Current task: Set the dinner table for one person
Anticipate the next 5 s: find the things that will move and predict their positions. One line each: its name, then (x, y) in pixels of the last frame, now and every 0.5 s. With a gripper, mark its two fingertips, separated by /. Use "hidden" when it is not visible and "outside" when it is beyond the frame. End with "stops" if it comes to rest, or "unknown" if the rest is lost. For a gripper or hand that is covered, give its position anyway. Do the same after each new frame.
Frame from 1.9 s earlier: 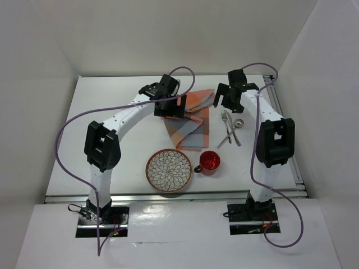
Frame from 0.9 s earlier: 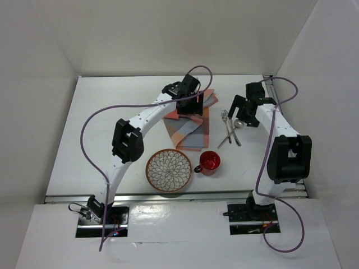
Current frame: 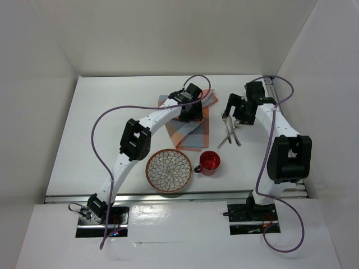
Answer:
checkered cloth placemat: (188, 118) (188, 118) (188, 118) (188, 118) (178, 117) (165, 120) (162, 121) (161, 115) (157, 106) (159, 105) (161, 105)
robot's left gripper: (188, 121)/(200, 119) (185, 121)/(196, 118) (150, 98)/(161, 92) (144, 103)/(155, 97) (110, 97)/(121, 89) (118, 119)/(129, 111) (133, 141)/(147, 133) (139, 135)/(139, 135) (121, 105)/(134, 97) (133, 131)/(147, 125) (137, 137)/(151, 131)
robot's right gripper: (224, 117)/(240, 122) (211, 115)/(223, 116) (192, 119)/(202, 117) (192, 118)/(192, 118) (153, 102)/(153, 102) (147, 108)/(153, 106) (179, 98)/(192, 96) (187, 103)/(199, 97) (182, 108)/(193, 98) (184, 109)/(195, 99) (194, 104)/(195, 103)

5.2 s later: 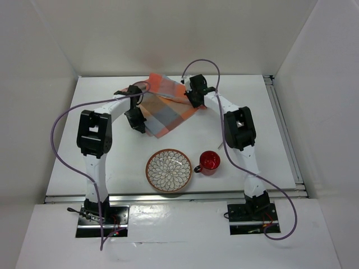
checkered cloth placemat: (162, 105) (164, 105) (164, 104) (167, 99) (167, 103) (171, 113) (172, 115) (172, 115) (172, 114) (170, 113) (168, 111)
robot's left gripper: (143, 132)/(143, 132) (139, 121)/(139, 121) (138, 135)/(152, 129) (141, 114)/(141, 114) (124, 122)/(132, 116) (122, 117)/(126, 115) (121, 141)/(131, 136) (126, 134)/(126, 134) (124, 112)/(124, 112) (125, 115)/(125, 115) (125, 95)/(125, 95)
robot's right gripper: (194, 104)/(194, 104) (191, 96)/(191, 96) (191, 96)/(191, 96) (194, 82)/(194, 82) (206, 123)/(212, 124) (207, 106)/(215, 107) (214, 134)/(223, 136) (214, 137)/(215, 137) (214, 129)/(216, 130) (207, 141)/(209, 142) (205, 115)/(205, 115)

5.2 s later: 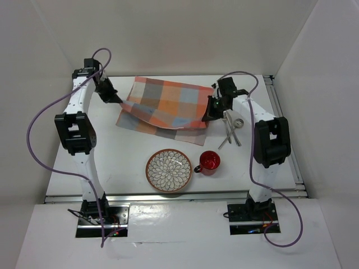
checkered cloth placemat: (167, 110) (168, 111) (169, 112) (169, 112) (168, 111) (168, 107) (167, 106) (166, 110) (165, 114) (165, 114) (166, 101)
robot's left gripper: (121, 102)/(121, 102) (115, 121)/(121, 116) (112, 125)/(121, 118) (116, 122)/(116, 122) (117, 125)/(117, 125) (120, 118)/(120, 118) (117, 89)/(117, 89) (112, 141)/(125, 131) (109, 138)/(123, 131) (120, 135)/(121, 134) (124, 116)/(124, 116)
robot's right gripper: (203, 120)/(203, 120) (196, 137)/(207, 139) (196, 142)/(209, 145) (199, 143)/(201, 143) (202, 141)/(202, 141) (203, 135)/(203, 135) (205, 106)/(205, 106) (200, 132)/(200, 132) (198, 130)/(198, 130) (199, 130)/(199, 130) (200, 113)/(200, 113)

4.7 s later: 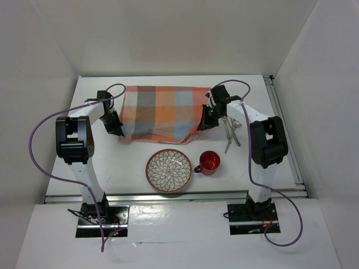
checkered cloth placemat: (165, 114) (168, 90) (166, 91) (167, 89) (168, 94) (171, 107) (172, 112) (172, 113) (173, 120) (168, 124) (168, 124)
robot's left gripper: (122, 135)/(122, 135) (123, 71)/(123, 71) (108, 76)/(108, 76) (113, 58)/(113, 58) (119, 76)/(119, 76) (112, 126)/(121, 113) (135, 118)/(136, 117) (138, 128)/(138, 128) (137, 134)/(137, 134) (127, 137)/(137, 133) (122, 122)/(135, 117)
robot's right gripper: (199, 130)/(199, 130) (209, 79)/(209, 79) (220, 75)/(220, 75) (220, 55)/(220, 55) (218, 68)/(218, 68) (210, 116)/(222, 122) (207, 113)/(207, 113) (205, 127)/(205, 127) (208, 143)/(208, 143) (208, 134)/(215, 136) (213, 142)/(228, 148)

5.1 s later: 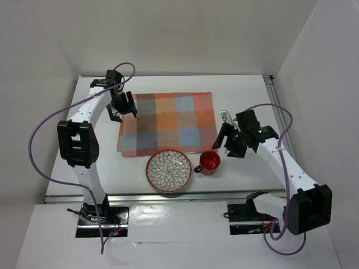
red mug: (209, 163) (209, 163) (208, 154) (206, 112) (203, 94) (201, 98) stops
flower-patterned plate: (169, 170) (169, 170) (169, 170) (169, 170) (169, 170) (169, 170) (169, 170) (169, 170) (174, 167) (173, 128) (169, 121)
robot's left gripper: (122, 121)/(136, 116) (125, 121)/(138, 116) (126, 118)/(139, 112) (130, 120)/(144, 116) (134, 144)/(149, 141) (137, 167)/(153, 165) (140, 170)/(155, 168) (148, 175)/(156, 174) (155, 167)/(155, 167) (150, 123)/(150, 123) (152, 124)/(152, 124)
robot's right gripper: (213, 147)/(227, 155) (213, 162)/(220, 165) (219, 162)/(220, 162) (216, 114)/(217, 114) (212, 96)/(213, 96) (208, 99)/(212, 101) (200, 89)/(214, 94) (209, 78)/(225, 83) (217, 87)/(233, 92) (229, 122)/(240, 126) (228, 134)/(236, 138)

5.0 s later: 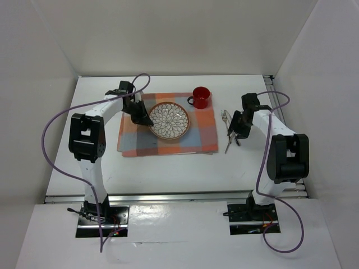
metal spoon: (233, 134) (233, 134) (234, 134) (216, 128) (202, 125) stops
metal fork: (227, 126) (227, 126) (227, 126) (227, 126) (227, 126) (227, 126) (227, 126) (226, 126) (224, 124) (209, 120) (144, 117)
robot's left gripper: (152, 124)/(152, 124) (151, 127)/(157, 124) (145, 119)/(155, 115) (140, 109)/(150, 105) (133, 105)/(143, 101) (133, 107)/(143, 103) (134, 107)/(143, 103) (134, 107)/(143, 103) (134, 107)/(143, 104) (129, 100)/(138, 96) (118, 94)/(128, 90)
robot's right gripper: (229, 134)/(236, 138) (227, 137)/(233, 139) (232, 138)/(233, 139) (228, 125)/(229, 126) (202, 130)/(203, 130) (197, 130)/(204, 131) (220, 121)/(229, 124) (222, 127)/(231, 128) (225, 128)/(226, 128) (214, 121)/(215, 121) (142, 120)/(143, 120)

